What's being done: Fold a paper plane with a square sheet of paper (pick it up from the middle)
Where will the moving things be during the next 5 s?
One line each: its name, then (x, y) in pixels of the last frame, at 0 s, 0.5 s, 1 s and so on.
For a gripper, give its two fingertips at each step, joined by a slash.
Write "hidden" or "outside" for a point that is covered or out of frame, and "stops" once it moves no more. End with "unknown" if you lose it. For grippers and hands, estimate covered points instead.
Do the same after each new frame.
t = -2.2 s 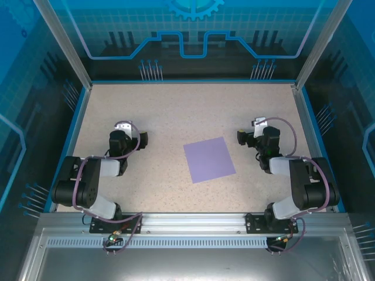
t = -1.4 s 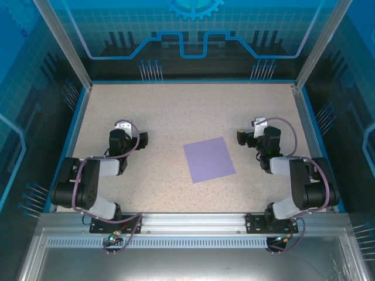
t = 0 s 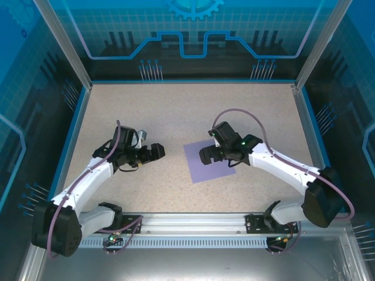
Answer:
purple square paper sheet: (209, 159) (209, 157) (209, 155) (209, 153) (207, 151) (204, 151) stops
robot's right gripper: (205, 156)/(224, 149) (200, 164)/(219, 158) (197, 162)/(217, 158) (199, 153)/(218, 154) (196, 149)/(215, 152) (193, 151)/(212, 153) (194, 147)/(213, 146) stops

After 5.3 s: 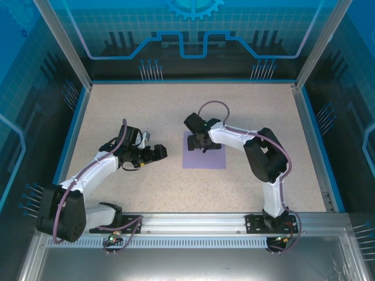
purple square paper sheet: (204, 150) (204, 149) (203, 149) (204, 148) (200, 147) (187, 142) (186, 150) (192, 159) (198, 161) (201, 164) (201, 164)
robot's left gripper: (150, 161)/(166, 155) (150, 162)/(166, 156) (151, 162)/(167, 157) (151, 162)/(167, 156) (151, 162)/(167, 156) (150, 158)/(165, 152) (151, 148)/(166, 142) (163, 155)/(176, 148) (176, 158)/(187, 153) (187, 167)/(193, 164) (193, 167)/(196, 166)
robot's right gripper: (195, 146)/(213, 145) (196, 144)/(214, 144) (195, 143)/(212, 144) (197, 143)/(209, 143) (201, 142)/(207, 142) (190, 134)/(195, 135) (185, 144)/(188, 146) (193, 152)/(196, 153) (199, 154)/(203, 155) (202, 158)/(205, 159) (201, 157)/(205, 159)

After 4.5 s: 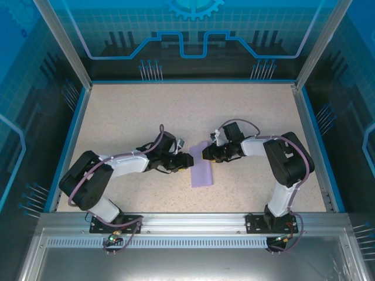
robot's left gripper: (188, 167)/(194, 165) (193, 167)/(196, 166) (195, 169)/(197, 168) (197, 166)/(199, 165) (196, 165)/(200, 164) (193, 162)/(198, 161) (191, 159)/(197, 158) (188, 161)/(194, 159) (185, 161)/(191, 159) stops
robot's right gripper: (202, 158)/(205, 159) (201, 157)/(205, 159) (204, 157)/(211, 158) (206, 153)/(216, 153) (211, 157)/(218, 157) stops

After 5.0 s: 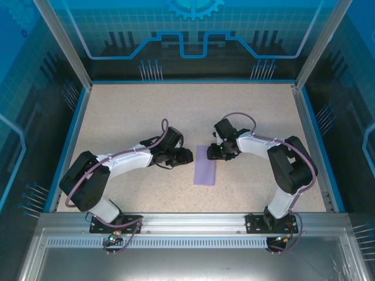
robot's left gripper: (184, 162)/(191, 160) (191, 164)/(197, 162) (198, 163)/(202, 162) stops
robot's right gripper: (210, 157)/(218, 157) (210, 157)/(218, 157) (210, 157)/(218, 157) (210, 157)/(218, 157) (209, 156)/(219, 156) (210, 154)/(213, 155) (209, 162)/(211, 162) (211, 163)/(213, 164) (211, 161)/(214, 161) (213, 158)/(215, 159) (214, 153)/(216, 154)

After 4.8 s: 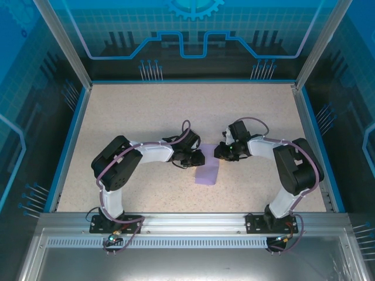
robot's right gripper: (215, 156)/(217, 157) (215, 150)/(217, 151) (220, 147)/(222, 148) (213, 144)/(215, 145) (211, 146)/(214, 146) (217, 145)/(219, 145) (211, 164)/(213, 165) (212, 168)/(215, 168) (211, 172)/(214, 173) (211, 176)/(213, 177) (217, 183)/(219, 183)

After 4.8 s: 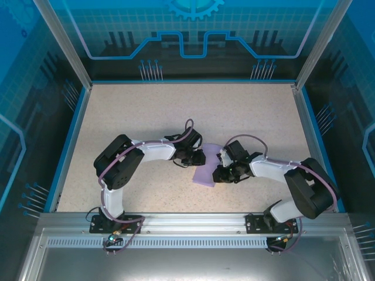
robot's right gripper: (214, 180)/(216, 180) (210, 180)/(212, 180) (210, 187)/(212, 187) (207, 175)/(209, 175) (213, 181)/(215, 181) (210, 181)/(212, 181) (213, 188)/(215, 188) (211, 168)/(213, 169) (215, 167)/(217, 167) (219, 159)/(221, 160) (214, 154)/(216, 154)

